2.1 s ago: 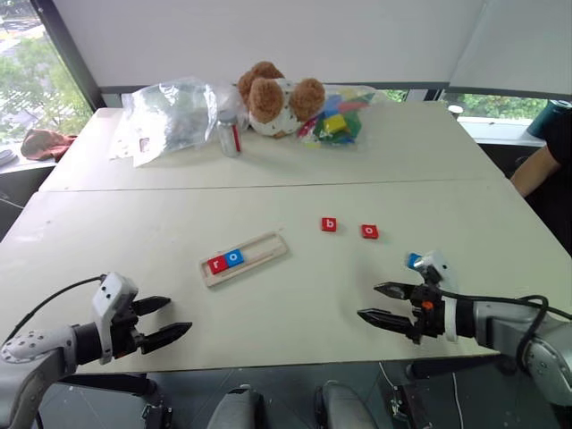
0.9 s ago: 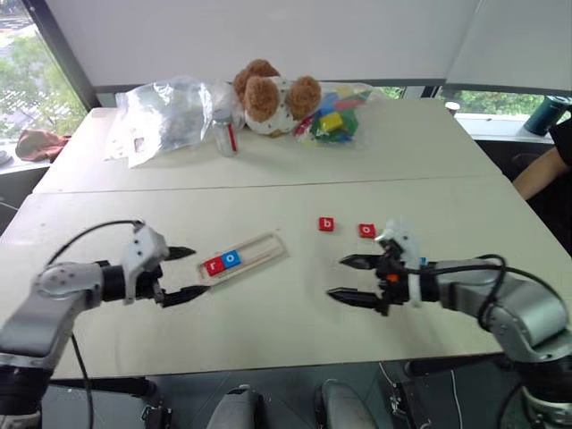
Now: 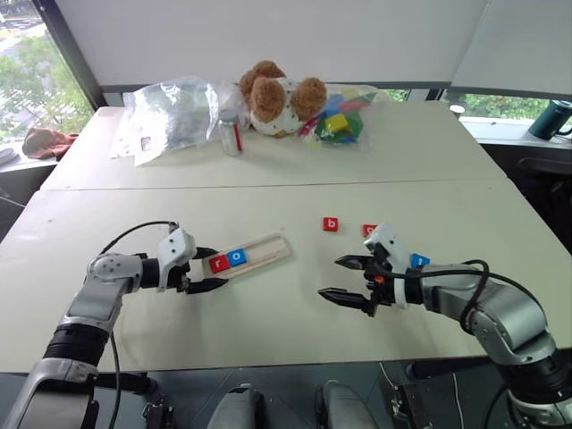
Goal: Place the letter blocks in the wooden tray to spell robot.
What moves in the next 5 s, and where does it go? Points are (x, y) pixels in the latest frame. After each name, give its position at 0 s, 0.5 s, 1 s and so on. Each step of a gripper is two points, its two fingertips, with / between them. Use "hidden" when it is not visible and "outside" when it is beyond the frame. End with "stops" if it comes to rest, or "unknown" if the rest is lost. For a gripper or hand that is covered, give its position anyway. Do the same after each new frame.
wooden tray: (247, 258) (291, 260) (293, 270) (296, 271) (291, 271) (291, 271) (293, 270) stops
red letter r block: (219, 264) (261, 255) (265, 265) (268, 265) (263, 265) (263, 265) (266, 265) stops
blue letter o block: (236, 257) (280, 256) (284, 265) (286, 266) (281, 266) (281, 265) (284, 265) stops
red letter b block: (330, 224) (330, 224) (326, 223) (328, 224) (324, 221) (338, 233) (364, 257) (382, 271) (382, 272) (375, 270) (335, 255)
left gripper: (219, 252)/(229, 280) (265, 243)/(265, 274) (270, 253)/(269, 288) (234, 231)/(237, 270) (231, 233)/(241, 270) (239, 234)/(249, 271) (247, 235)/(256, 273) (247, 237)/(255, 274) (244, 243)/(250, 283) (239, 248)/(244, 290) (229, 248)/(234, 288)
right gripper: (334, 261)/(317, 291) (388, 234)/(359, 253) (374, 221)/(342, 234) (341, 221)/(308, 229) (332, 221)/(313, 227) (347, 232)/(325, 236) (374, 251)/(342, 255) (399, 249)/(366, 255) (387, 257)/(373, 273) (370, 260)/(371, 284) (333, 245)/(333, 266)

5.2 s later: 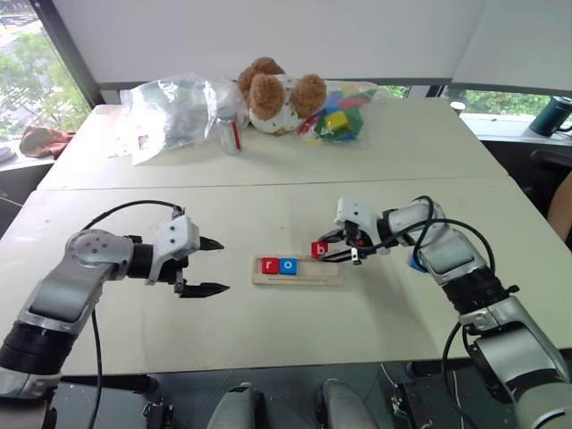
red letter r block: (270, 265) (267, 265) (265, 265) stops
blue letter o block: (288, 266) (285, 266) (282, 266) (279, 267) stops
red letter b block: (319, 249) (308, 260) (300, 265) (297, 266) stops
red letter o block: hidden (367, 230) hidden hidden hidden (367, 230) (367, 230) (366, 230) (367, 231) (372, 237) (366, 257)
left gripper: (224, 248)/(231, 287) (227, 248)/(234, 288) (229, 248)/(236, 287) (230, 247)/(236, 286) (231, 247)/(238, 286) (236, 245)/(243, 284) (243, 237)/(251, 276) (250, 230)/(260, 268) (254, 226)/(264, 265) (252, 232)/(262, 270) (257, 234)/(265, 271)
right gripper: (318, 240)/(318, 259) (307, 250)/(307, 270) (299, 254)/(299, 274) (295, 250)/(294, 278) (293, 244)/(291, 281) (301, 244)/(296, 278) (335, 237)/(318, 260) (368, 231)/(341, 242) (383, 229)/(351, 234) (383, 236)/(360, 239) (377, 255)/(355, 253)

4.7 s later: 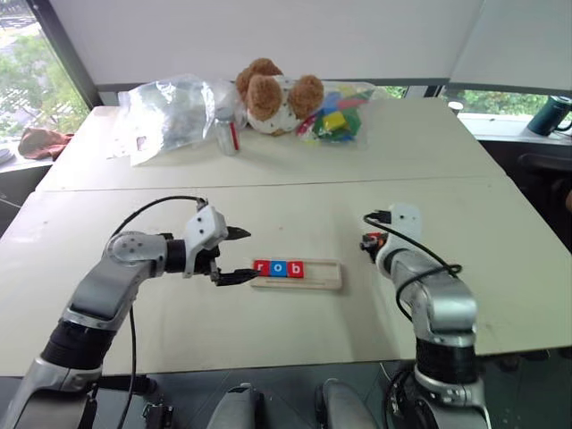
red letter o block: (374, 240) (362, 269) (372, 275) (367, 271) (355, 266) (333, 257) (319, 265) (312, 269) stops
left gripper: (251, 234)/(261, 272) (260, 233)/(268, 271) (249, 236)/(256, 274) (240, 238)/(247, 276) (232, 239)/(239, 276) (230, 240)/(237, 278) (235, 242)/(243, 280) (241, 243)/(250, 280) (244, 243)/(252, 279) (246, 241)/(254, 277) (248, 240)/(256, 275)
right gripper: (382, 239)/(364, 240) (373, 265)/(349, 262) (374, 254)/(355, 279) (368, 254)/(359, 286) (356, 253)/(352, 277) (334, 247)/(333, 267) (319, 256)/(319, 275) (313, 259)/(312, 279) (309, 257)/(308, 279) (311, 247)/(310, 279) (311, 239)/(310, 278)

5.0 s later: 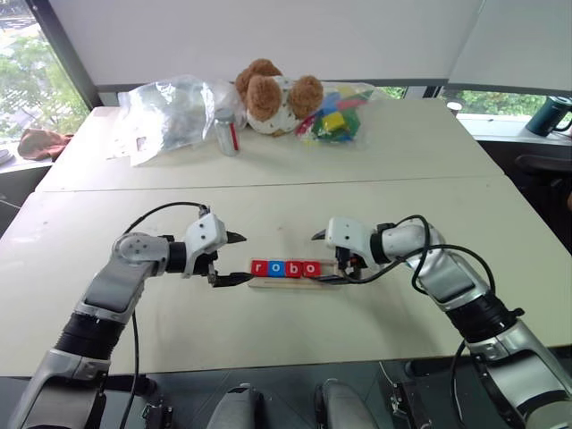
blue letter t block: (416, 262) (417, 262) (414, 259) (408, 257) (382, 243) (370, 246) (359, 250) (355, 250) (351, 251) (336, 261) (331, 268)
left gripper: (248, 240)/(256, 275) (254, 238)/(262, 275) (279, 235)/(287, 273) (281, 238)/(288, 277) (279, 238)/(286, 277) (267, 236)/(273, 275) (254, 234)/(260, 273) (244, 237)/(250, 277) (239, 240)/(246, 280) stops
right gripper: (311, 239)/(310, 278) (339, 228)/(332, 262) (434, 242)/(399, 243) (424, 255)/(391, 255) (392, 245)/(374, 246) (382, 241)/(366, 256) (371, 238)/(358, 267) (362, 245)/(357, 271) (353, 243)/(349, 260) (337, 251)/(338, 271) (332, 258)/(333, 278)

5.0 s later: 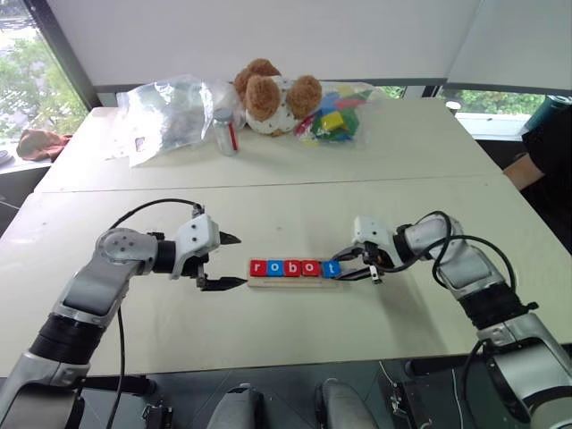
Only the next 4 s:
right gripper: (332, 258)/(333, 278) (324, 256)/(325, 276) (319, 246)/(322, 285) (322, 243)/(324, 282) (322, 255)/(323, 294) (325, 260)/(324, 298) (331, 258)/(327, 295) (335, 255)/(331, 292) (340, 252)/(335, 289)

